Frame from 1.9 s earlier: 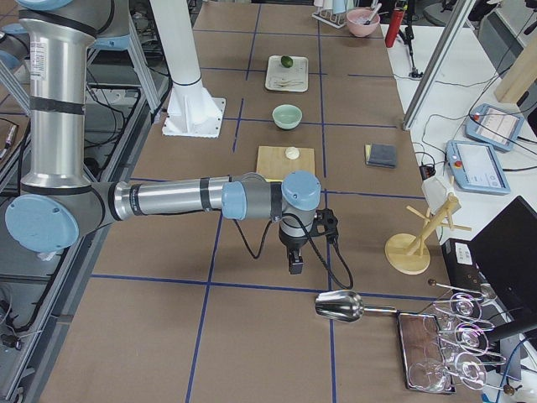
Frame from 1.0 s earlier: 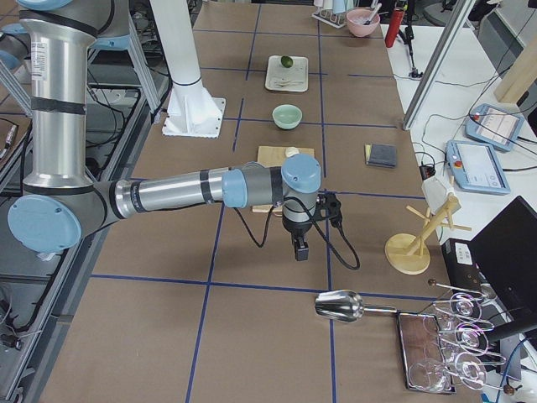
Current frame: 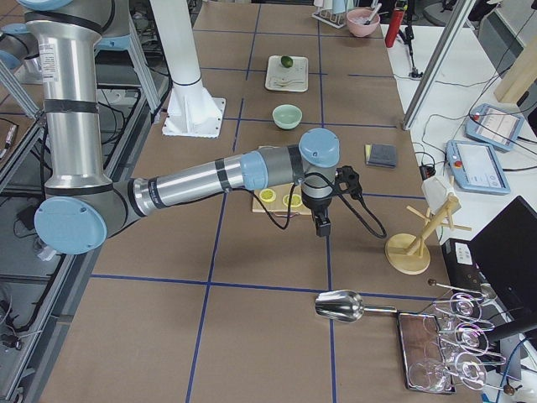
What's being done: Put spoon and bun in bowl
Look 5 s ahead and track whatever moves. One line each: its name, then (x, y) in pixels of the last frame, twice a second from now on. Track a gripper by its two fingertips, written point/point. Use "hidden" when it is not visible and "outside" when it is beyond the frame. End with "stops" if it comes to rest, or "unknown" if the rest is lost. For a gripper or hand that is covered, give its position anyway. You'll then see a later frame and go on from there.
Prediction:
white spoon: (288, 82) (288, 82) (288, 82) (288, 82) (288, 82) (288, 81) (288, 80) (289, 88) (290, 97) (291, 105) (293, 107)
robot's left gripper: outside (322, 27)/(318, 34) (306, 52)/(306, 60) (297, 73)/(299, 79) (294, 80)/(295, 85) (293, 82)/(294, 86) (294, 82)/(295, 83) (297, 80)/(299, 81) (300, 91)/(302, 93) (293, 106)/(295, 108) (287, 101)/(294, 109)

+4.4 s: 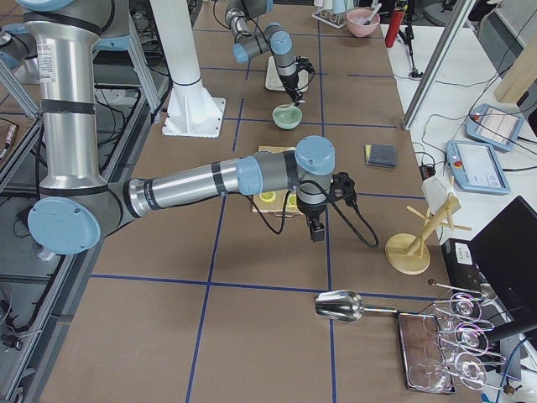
white bun: hidden hidden hidden hidden hidden (292, 153) (292, 153) (292, 153) (292, 153) (292, 153) (292, 136)
robot's left gripper: (294, 105)/(296, 106) (288, 104)/(294, 111) (292, 78)/(294, 89) (310, 45)/(305, 55) (324, 5)/(315, 15) outside outside stops
robot's right gripper: (306, 210)/(315, 237) (305, 208)/(313, 235) (306, 199)/(316, 225) (307, 183)/(320, 207) (307, 164)/(320, 185) (309, 143)/(320, 162) (298, 131)/(306, 148) (291, 139)/(297, 152) (289, 147)/(295, 159) (290, 151)/(291, 154) (292, 129)/(293, 131)

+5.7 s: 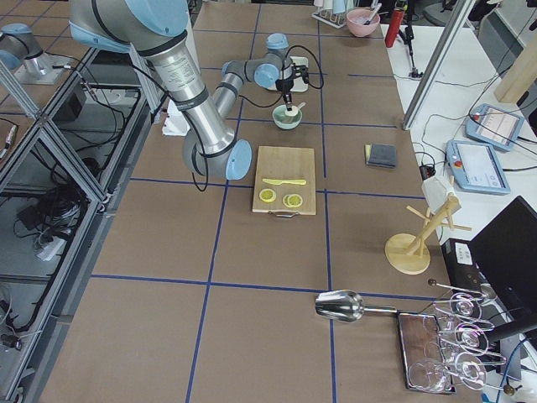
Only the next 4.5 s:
robot's right gripper: (288, 111)/(289, 112) (289, 105)/(292, 115) (311, 114)/(319, 127) (334, 160)/(347, 178) (311, 226)/(319, 252) (287, 258)/(291, 287) (291, 253)/(294, 282) stops

